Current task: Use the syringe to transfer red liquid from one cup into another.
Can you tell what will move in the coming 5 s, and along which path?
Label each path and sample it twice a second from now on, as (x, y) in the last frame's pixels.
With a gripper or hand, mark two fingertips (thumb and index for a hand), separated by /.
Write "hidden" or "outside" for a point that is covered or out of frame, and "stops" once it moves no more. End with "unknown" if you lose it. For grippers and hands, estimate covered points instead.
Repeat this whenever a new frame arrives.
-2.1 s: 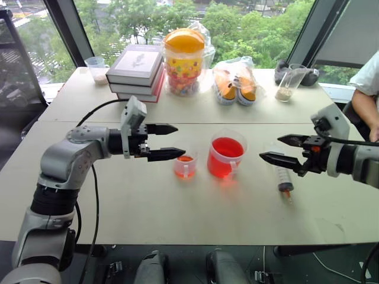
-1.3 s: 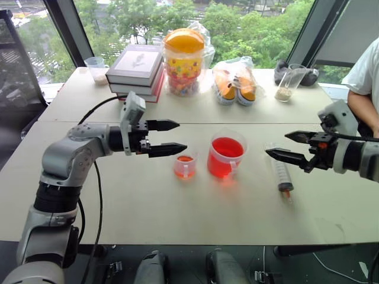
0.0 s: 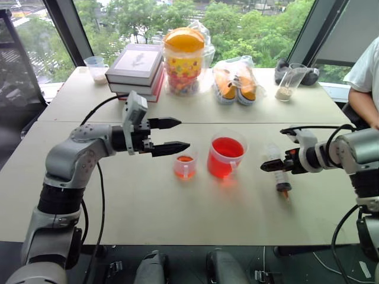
clear plastic syringe with orange tip: (280, 171) (283, 170) (287, 118) (266, 84) (240, 117) (233, 124) (229, 125) (230, 124) (231, 123) (233, 121) (234, 118)
left gripper: (191, 144)/(182, 122) (194, 140)/(186, 118) (197, 135)/(190, 112) (204, 127)/(199, 103) (218, 119)/(215, 93) (232, 117)/(231, 92) (241, 111)/(238, 96) (244, 99)/(242, 94) (246, 96)/(243, 91) (249, 90)/(246, 84) (241, 93)/(239, 80)
right gripper: (260, 168)/(264, 164) (267, 165)/(272, 161) (274, 120)/(281, 118) (252, 79)/(277, 77) (228, 113)/(249, 112) (222, 121)/(243, 118) (217, 123)/(238, 120) (218, 122)/(239, 119) (219, 123)/(241, 120) stops
human hand: (378, 134)/(374, 140) (377, 133)/(371, 138) outside outside (377, 140)/(372, 146) (376, 138)/(370, 144) (374, 135)/(368, 142) (377, 138)/(372, 144) (375, 130)/(365, 137) (375, 127)/(365, 134) (370, 126)/(361, 133)

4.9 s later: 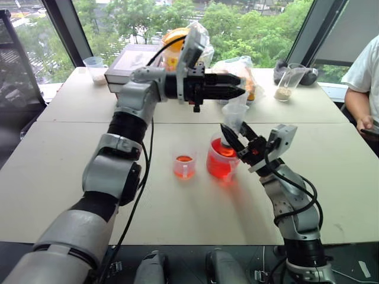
clear plastic syringe with orange tip: (233, 121) (235, 107) (217, 82) (200, 97) (195, 109) (189, 121) (187, 124) (185, 127) (189, 120) (192, 100) (266, 96)
left gripper: (246, 91)/(243, 80) (223, 102)/(221, 80) (184, 91)/(178, 73) (182, 88)/(177, 74) (189, 85)/(186, 76) (196, 82)/(194, 78) (193, 89)/(191, 84) (190, 95)/(187, 89) (181, 109)/(179, 93) (165, 133)/(162, 110) (171, 142)/(169, 118)
right gripper: (220, 123)/(242, 121) (220, 114)/(243, 110) (201, 93)/(227, 86) (187, 108)/(209, 101) (182, 117)/(203, 110) (178, 125)/(197, 118) (175, 127)/(194, 120) (173, 128)/(192, 120) (177, 120)/(196, 114) (179, 101)/(200, 95) (254, 95)/(266, 92)

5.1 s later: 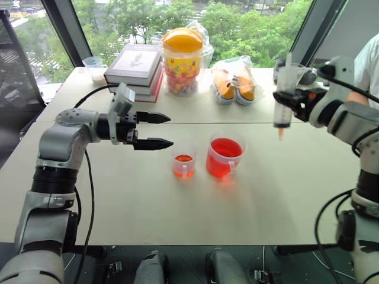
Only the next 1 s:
clear plastic syringe with orange tip: (285, 96) (282, 150) (280, 162)
right gripper: (273, 94)/(282, 92) (269, 146)/(274, 142) (268, 154)/(273, 151)

